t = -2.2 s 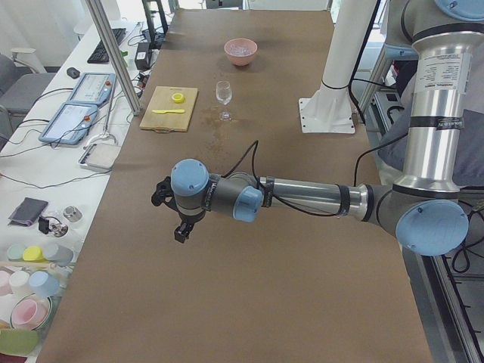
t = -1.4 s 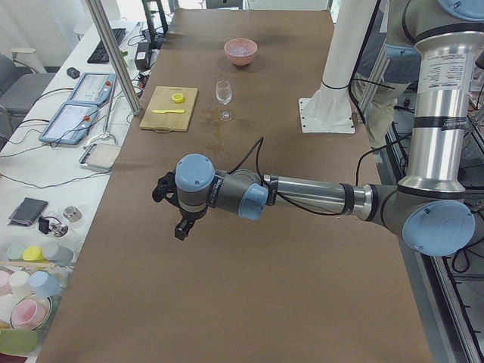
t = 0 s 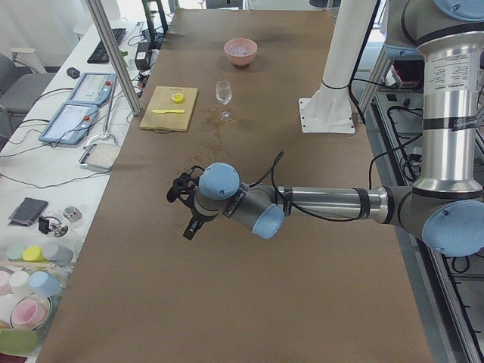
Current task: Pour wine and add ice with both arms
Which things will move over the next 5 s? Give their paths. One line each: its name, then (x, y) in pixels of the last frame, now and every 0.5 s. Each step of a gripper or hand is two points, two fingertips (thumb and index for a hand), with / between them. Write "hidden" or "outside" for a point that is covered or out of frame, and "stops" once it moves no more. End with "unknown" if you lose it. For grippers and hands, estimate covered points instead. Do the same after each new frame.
hand on the left: outside outside outside outside outside outside (51, 20)/(49, 23) (60, 32)/(58, 38) (67, 46)/(65, 52) (73, 59)/(71, 65) (78, 70)/(76, 76)
hand on the right: outside outside outside outside outside outside outside (114, 14)/(119, 17) (116, 16)/(121, 17) (118, 19)/(124, 18) (119, 22)/(127, 18)
robot's left gripper: (191, 232)/(206, 210) (190, 221)/(206, 200) (191, 218)/(204, 198) (195, 209)/(207, 190) (203, 203)/(213, 185) (207, 200)/(217, 183) (204, 194)/(212, 178) (197, 198)/(204, 182) (193, 196)/(200, 180) (193, 196)/(200, 181) (193, 195)/(198, 184)

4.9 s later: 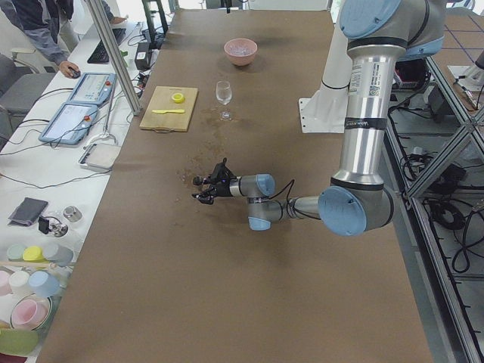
steel jigger: (198, 188) (197, 167) (197, 145) (196, 123) (205, 109) (212, 99) (216, 93) (216, 92) stops
robot's left gripper: (193, 196)/(199, 183) (194, 186)/(197, 181) (195, 154)/(198, 150) (193, 125)/(196, 121) (200, 108)/(204, 105) (209, 99)/(213, 98) (211, 91)/(215, 91) (211, 89)/(216, 90) stops

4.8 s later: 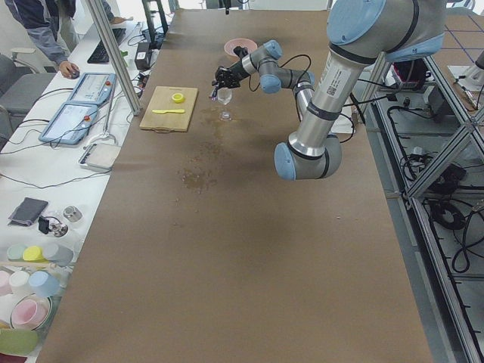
steel jigger: (216, 88) (216, 87) (216, 87) (216, 89) (211, 101) (207, 112) (202, 141) (196, 171) (192, 190) (193, 193) (194, 195)
robot's left gripper: (212, 86)/(216, 89) (213, 84)/(217, 88) (213, 83)/(218, 88) (214, 85)/(218, 90) (210, 82)/(215, 86) (203, 109)/(207, 109) (199, 152)/(203, 150) (191, 186)/(195, 181) (190, 196)/(193, 190) stops

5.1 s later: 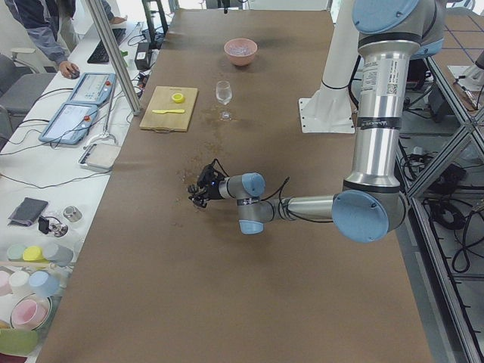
robot's left gripper: (190, 198)/(195, 188) (186, 202)/(195, 184) (180, 208)/(190, 187) (177, 215)/(186, 191) (188, 220)/(193, 194) (187, 233)/(191, 207) stops
robot's right gripper: (226, 18)/(220, 12) (226, 17)/(219, 12) (225, 16)/(218, 10) (223, 19)/(216, 13) (226, 27)/(220, 22) (239, 42)/(233, 36) (243, 51)/(237, 45) (244, 56)/(238, 50) (243, 56)/(241, 54) (238, 49)/(237, 48) (232, 64)/(231, 62)

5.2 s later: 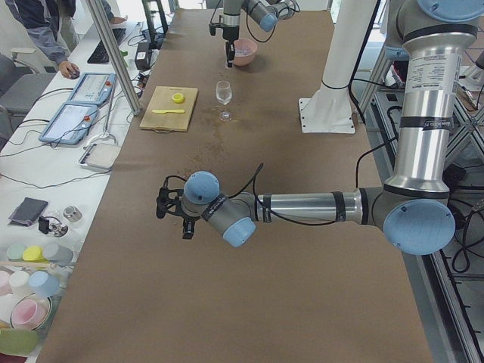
hand on the left: (79, 71)/(76, 76) (79, 71)/(76, 76) (79, 71)/(76, 76) (79, 71)/(76, 76) (79, 71)/(76, 76) (79, 71)/(76, 76) (79, 71)/(76, 76) (79, 71)/(76, 76) (79, 68)/(78, 73) (81, 62)/(81, 66) (83, 55)/(85, 59)
robot's left gripper: (186, 232)/(189, 207) (185, 232)/(188, 207) (186, 233)/(189, 208) (185, 233)/(189, 208) (184, 234)/(187, 210) (185, 232)/(187, 208) (190, 238)/(195, 214) (187, 240)/(193, 217) (180, 264)/(189, 238) (175, 273)/(183, 245) (176, 262)/(184, 235)
robot's right gripper: (228, 71)/(228, 69) (224, 80)/(223, 78) (224, 85)/(223, 83) (223, 87)/(222, 84) (218, 78)/(218, 72) (215, 48)/(214, 43) (217, 31)/(215, 25) (222, 24)/(218, 18) (225, 19)/(222, 13) stops

